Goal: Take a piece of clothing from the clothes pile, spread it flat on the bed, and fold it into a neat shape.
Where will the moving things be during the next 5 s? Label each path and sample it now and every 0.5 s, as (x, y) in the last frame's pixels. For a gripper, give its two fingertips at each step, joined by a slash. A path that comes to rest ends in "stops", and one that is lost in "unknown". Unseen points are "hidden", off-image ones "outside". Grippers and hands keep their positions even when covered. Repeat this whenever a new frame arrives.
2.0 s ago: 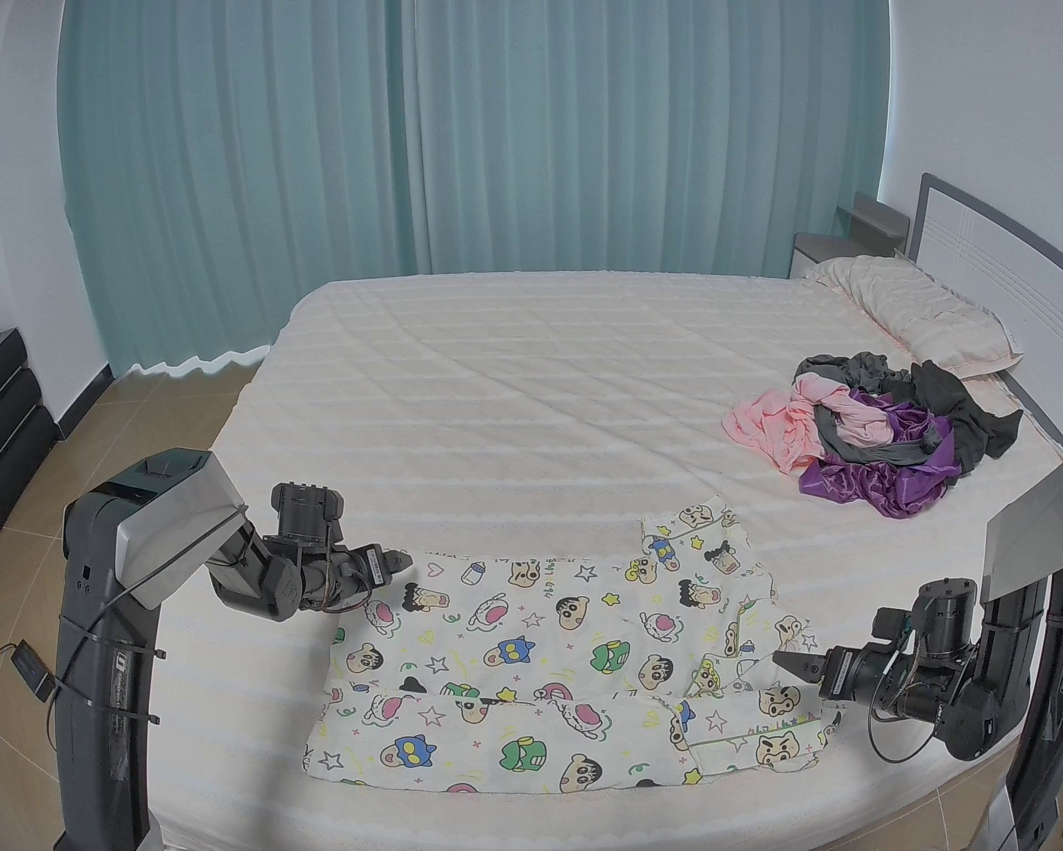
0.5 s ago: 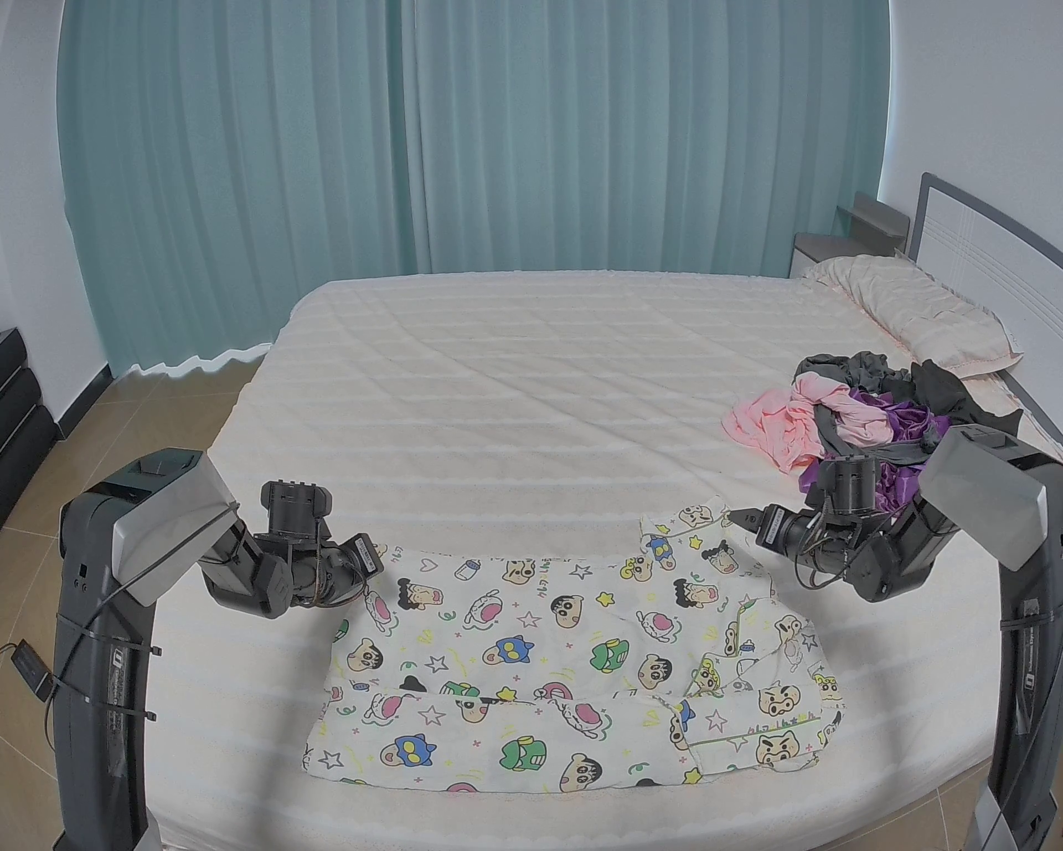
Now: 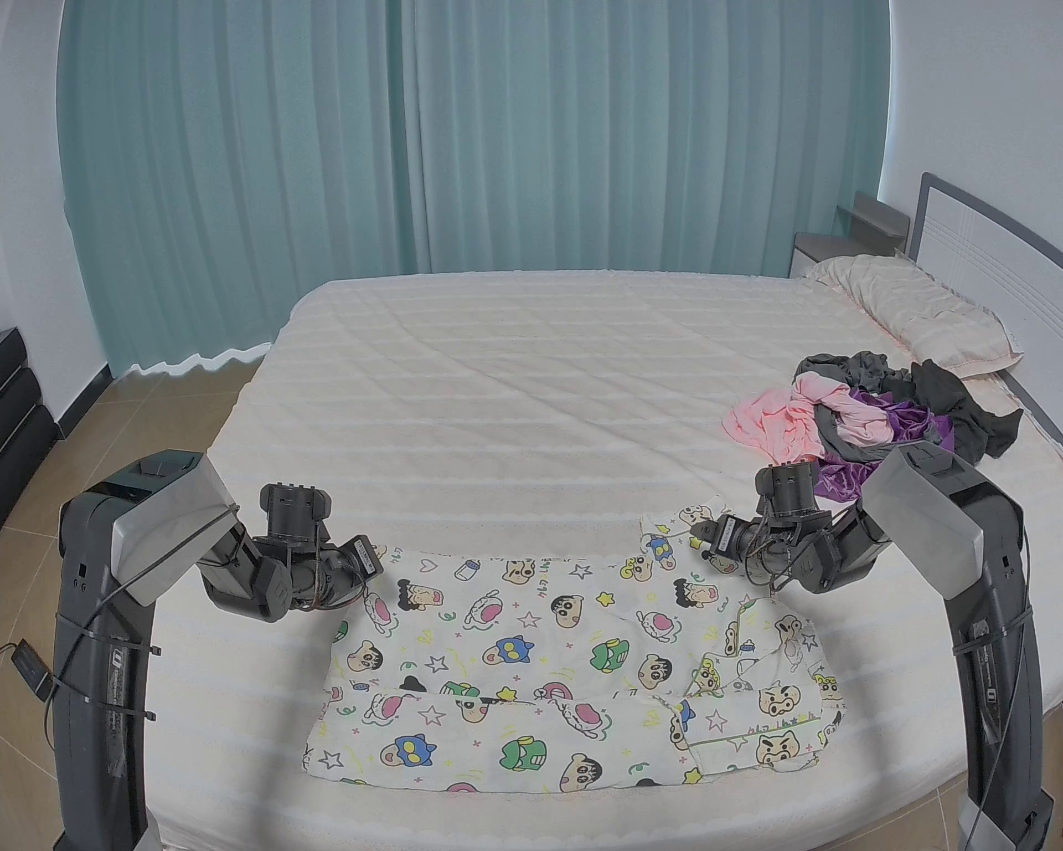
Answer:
white cartoon-print pajama shirt: (575, 663) (575, 661) (575, 652) (575, 647) (575, 649) (575, 654) (573, 676) (573, 698) stops
robot's left gripper: (372, 568)/(374, 567) (372, 565)/(374, 564) (372, 536)/(373, 534) (371, 526)/(373, 524) (370, 533)/(372, 532) (361, 536)/(363, 535) (354, 566)/(357, 565) (346, 639)/(349, 639) (321, 658)/(376, 659) (303, 652)/(352, 621) (300, 650)/(337, 605)
robot's right gripper: (698, 529)/(750, 549) (727, 541)/(729, 542) (740, 515)/(742, 516) (739, 509)/(741, 510) (741, 506)/(743, 507) (749, 519)/(751, 520) (761, 583)/(764, 583) (767, 665)/(769, 665) (743, 664)/(796, 666) (764, 631)/(815, 649) (742, 615)/(793, 633)

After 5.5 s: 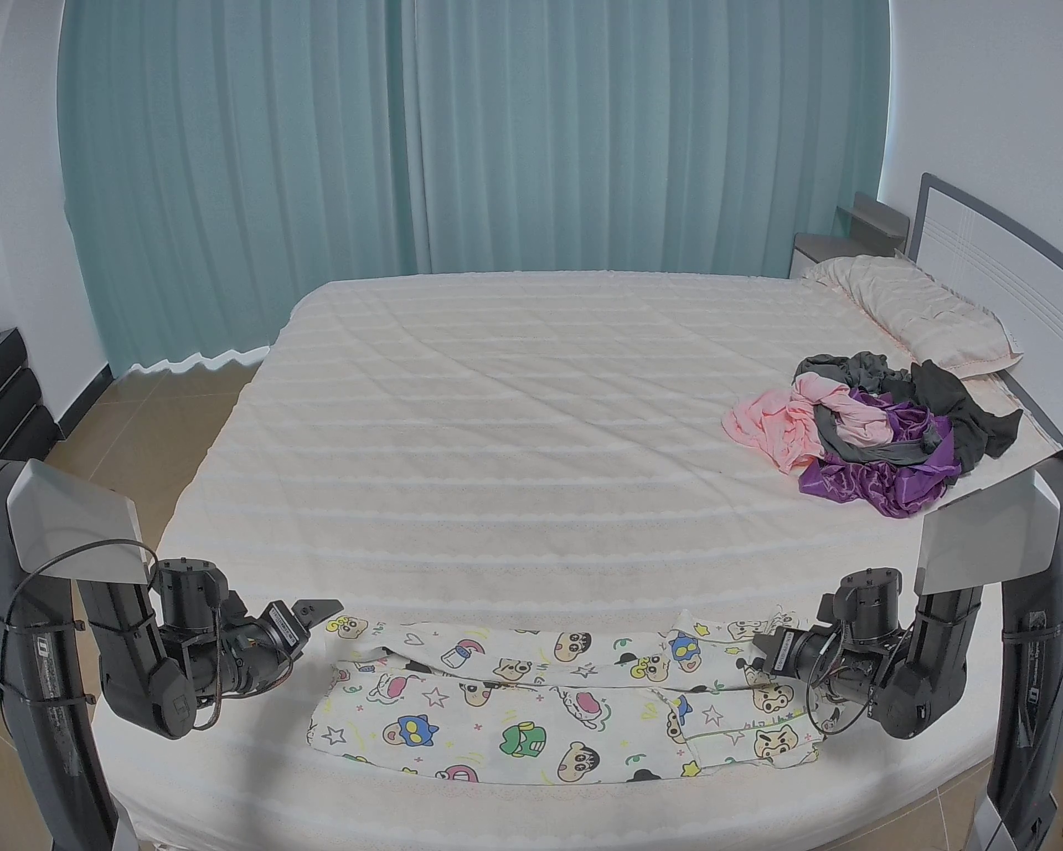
robot's left gripper: (300, 650)/(338, 606) (300, 650)/(340, 608) (300, 651)/(340, 609) (300, 651)/(339, 609) (300, 652)/(340, 609) (300, 653)/(341, 613) (300, 654)/(341, 614) (300, 654)/(341, 614) (301, 655)/(342, 615) (302, 658)/(343, 618) (310, 617)/(354, 580)
robot's right gripper: (757, 636)/(778, 640) (786, 657)/(789, 658) (777, 604)/(834, 619) (673, 576)/(740, 586) (644, 615)/(711, 619) (679, 621)/(682, 621) (669, 619)/(673, 619) (653, 599)/(724, 607) (720, 635)/(783, 657) (737, 617)/(793, 650) (741, 612)/(796, 647)

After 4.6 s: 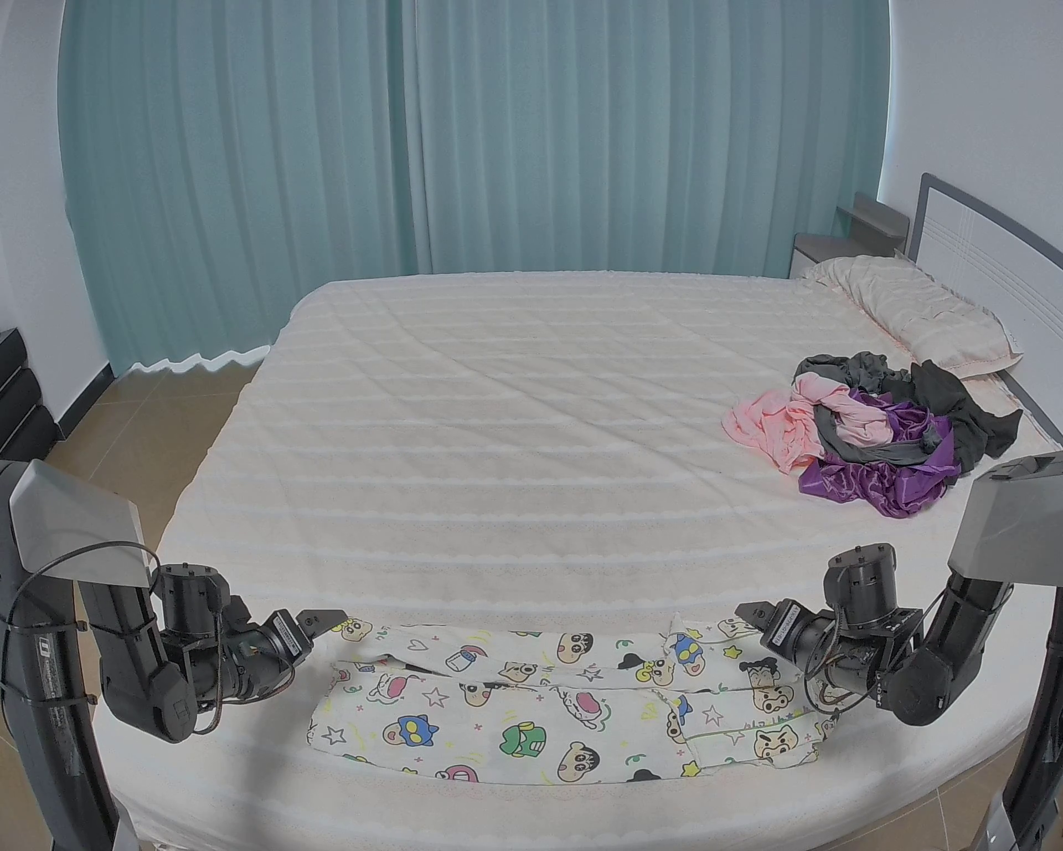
robot's left gripper: (304, 657)/(344, 617) (316, 623)/(365, 588) (333, 620)/(385, 590) (351, 622)/(367, 615) (345, 608)/(348, 607) (344, 575)/(346, 574) (345, 578)/(347, 576) (345, 575)/(347, 574) (342, 558)/(344, 557) (337, 548)/(339, 547) (333, 530)/(334, 528)
robot's right gripper: (741, 610)/(796, 646) (740, 613)/(795, 648) (736, 622)/(793, 654) (733, 627)/(790, 658) (739, 626)/(796, 657) (781, 627)/(837, 654) (767, 633)/(821, 660) (775, 652)/(779, 654) (785, 626)/(787, 628) (785, 596)/(786, 598) (787, 585)/(789, 587)

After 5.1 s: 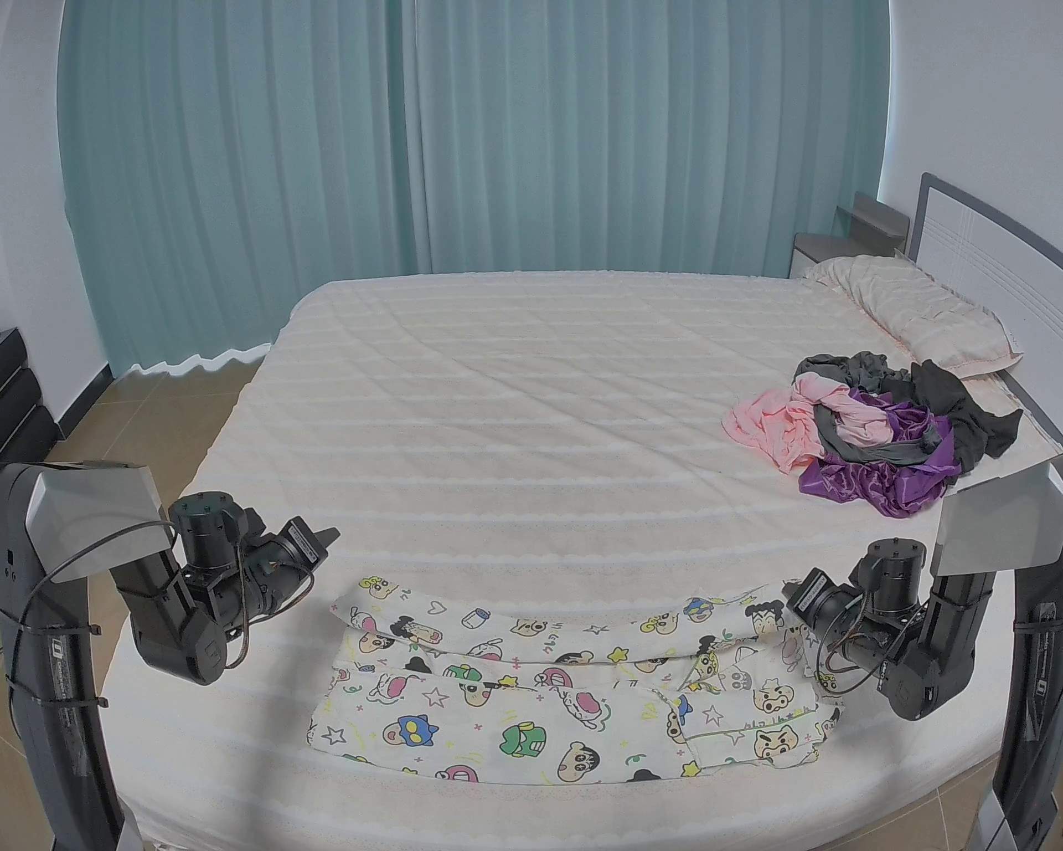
robot's left gripper: (334, 534)/(336, 532) (336, 585)/(376, 553) (352, 552)/(408, 537) (365, 574)/(421, 563) (371, 583)/(417, 574) (378, 577)/(380, 577) (373, 539)/(376, 538) (354, 519)/(357, 519) (342, 565)/(344, 565) (341, 653)/(344, 653) (317, 675)/(366, 669)
robot's right gripper: (787, 587)/(789, 589) (784, 605)/(786, 607) (777, 618)/(779, 620) (773, 627)/(775, 628) (773, 627)/(775, 628) (773, 627)/(775, 628) (774, 622)/(776, 624) (778, 606)/(780, 608) (782, 609)/(784, 611) (783, 638)/(786, 639) (762, 639)/(806, 661)

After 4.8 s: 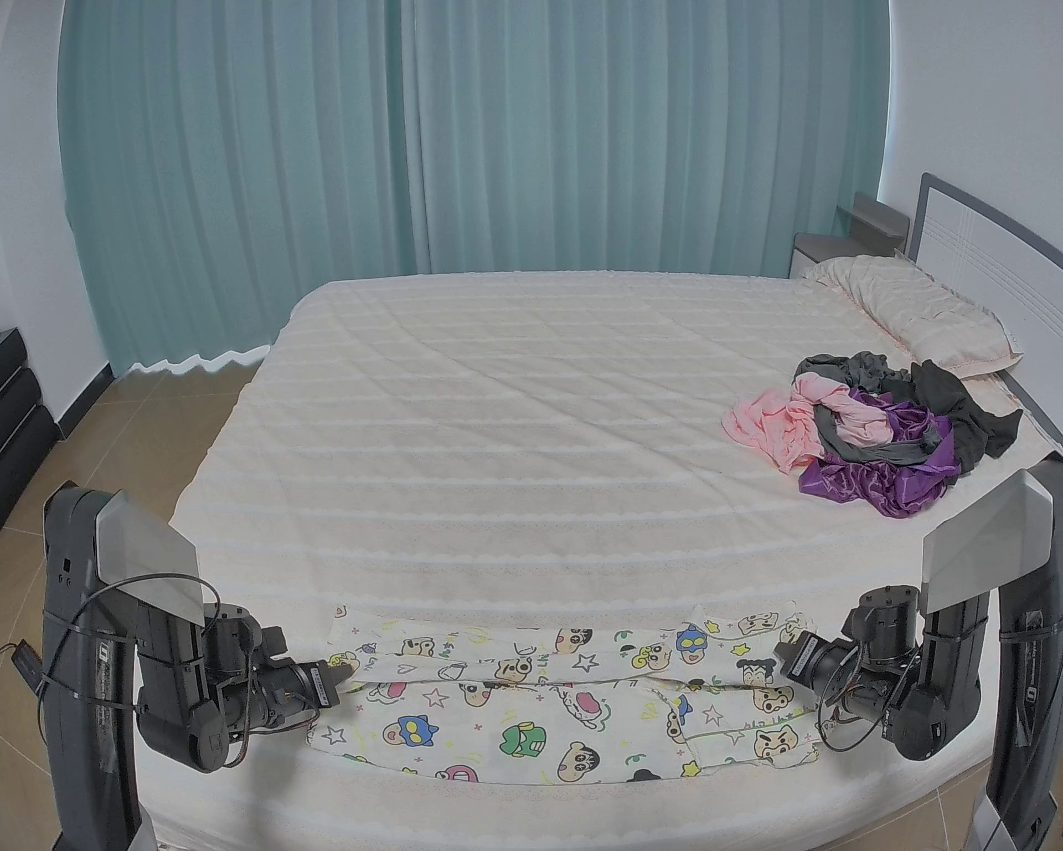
robot's left gripper: (336, 667)/(347, 666) (304, 678)/(349, 654) (274, 680)/(305, 636) (268, 678)/(297, 636) (322, 626)/(368, 602) (325, 648)/(379, 638) (325, 651)/(379, 641) (334, 647)/(374, 639) (343, 624)/(345, 623) (343, 566)/(345, 565) (340, 549)/(342, 548)
robot's right gripper: (780, 647)/(790, 652) (762, 633)/(812, 660) (772, 609)/(823, 638) (786, 595)/(838, 623) (792, 589)/(843, 618) (775, 603)/(828, 629) (775, 603)/(828, 629) (774, 604)/(827, 630) (777, 603)/(829, 630) (778, 604)/(830, 631) (770, 618)/(818, 647)

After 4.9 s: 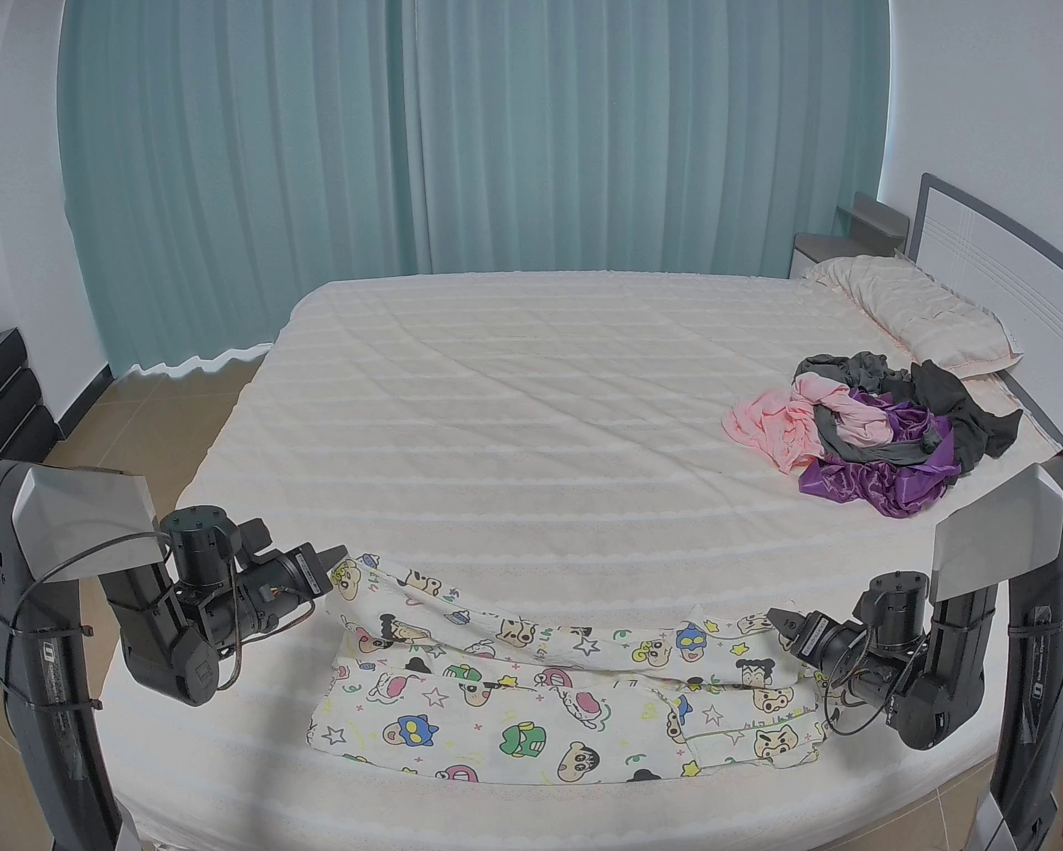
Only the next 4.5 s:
robot's left gripper: (340, 550)/(342, 549) (340, 544)/(342, 543) (336, 521)/(338, 520) (326, 508)/(328, 507) (325, 542)/(327, 541) (322, 632)/(324, 631) (318, 667)/(330, 664) (258, 655)/(305, 628) (304, 676)/(361, 654) (324, 686)/(387, 677)
robot's right gripper: (773, 613)/(822, 642) (766, 641)/(784, 653) (784, 611)/(786, 612) (789, 577)/(790, 579) (793, 604)/(795, 606) (792, 649)/(794, 650) (782, 674)/(801, 680) (796, 640)/(848, 661) (819, 610)/(864, 644) (809, 607)/(854, 641)

